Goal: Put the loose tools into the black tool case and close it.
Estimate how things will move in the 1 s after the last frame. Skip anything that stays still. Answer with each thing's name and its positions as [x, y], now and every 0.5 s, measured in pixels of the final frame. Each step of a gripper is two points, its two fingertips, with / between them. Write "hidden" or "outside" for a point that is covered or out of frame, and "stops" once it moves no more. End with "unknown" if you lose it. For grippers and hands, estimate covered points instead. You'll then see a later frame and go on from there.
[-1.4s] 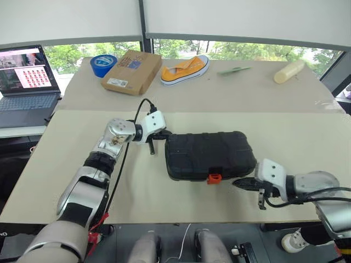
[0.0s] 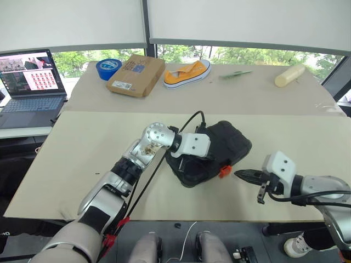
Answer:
right gripper: [234, 174]/[234, 173] [224, 173]/[224, 172] [218, 172]/[218, 170]

